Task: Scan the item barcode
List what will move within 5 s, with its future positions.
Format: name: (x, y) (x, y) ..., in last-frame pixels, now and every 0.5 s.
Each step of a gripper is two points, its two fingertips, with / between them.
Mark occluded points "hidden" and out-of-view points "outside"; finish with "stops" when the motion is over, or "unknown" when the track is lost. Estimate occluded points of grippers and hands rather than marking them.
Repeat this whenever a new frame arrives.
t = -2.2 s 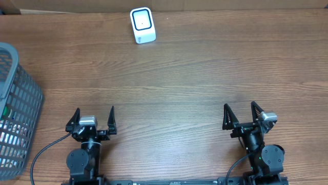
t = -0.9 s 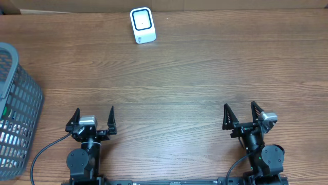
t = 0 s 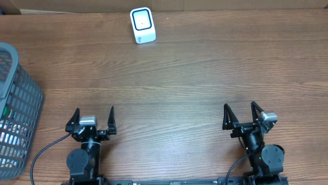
robot's left gripper: (80, 109)/(108, 108) (80, 109)/(108, 108) (81, 109)/(110, 108) (76, 106)/(107, 107) (76, 89)/(108, 93) (89, 68)/(118, 73) (84, 71)/(108, 68) outside outside outside outside

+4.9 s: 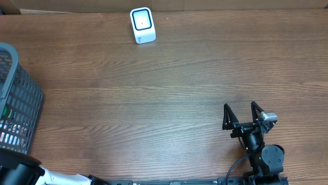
beige snack pouch: (7, 131) (7, 131) hidden hidden hidden hidden (100, 60) (137, 82) (159, 102) (163, 108) (163, 108)
robot's left gripper: outside outside outside outside outside outside (84, 54)/(85, 53) (140, 80)/(141, 80) (155, 101)/(169, 102) (126, 68)/(150, 64) outside

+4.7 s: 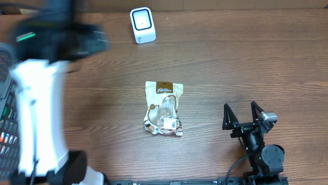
green-lidded jar: (6, 112) (6, 112) (6, 112) (6, 112) hidden hidden hidden hidden hidden (122, 89) (130, 100)
robot's left gripper: (72, 54)/(98, 41) outside outside outside outside/(13, 104) (0, 120)/(9, 109) outside outside (72, 63)/(87, 56) (116, 88)/(128, 84) (127, 107)/(140, 103)

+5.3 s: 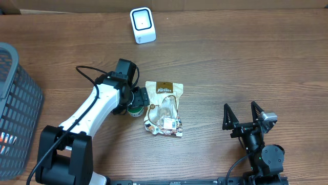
small orange packet: (7, 141) (7, 141) (7, 141) hidden hidden hidden (10, 133) (11, 132) (12, 132) stops
robot's left gripper: (125, 108)/(146, 102) (65, 67)/(92, 51) outside outside (6, 141)/(15, 130) (9, 137)/(9, 137) outside outside/(12, 117) outside/(18, 119) (10, 128)/(11, 128) outside

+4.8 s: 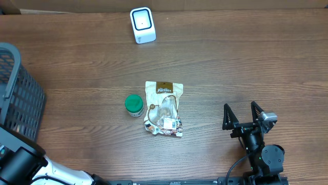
small orange packet: (14, 132) hidden hidden (89, 89) (103, 99) (111, 107) (119, 114) stops
robot's left gripper: (12, 126)/(12, 126) outside (38, 55)/(38, 55) (87, 78)/(87, 78) (110, 103)/(111, 102) (96, 85)/(107, 77) (10, 68)/(27, 50) outside outside outside outside

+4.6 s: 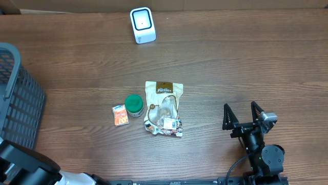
small teal packet: hidden hidden hidden hidden hidden hidden hidden hidden (56, 61) (115, 64) hidden
robot's left gripper: outside outside outside/(1, 138) outside outside (1, 132)/(1, 132) outside outside (57, 67)/(57, 67) (124, 72)/(124, 72) (184, 92)/(184, 92)

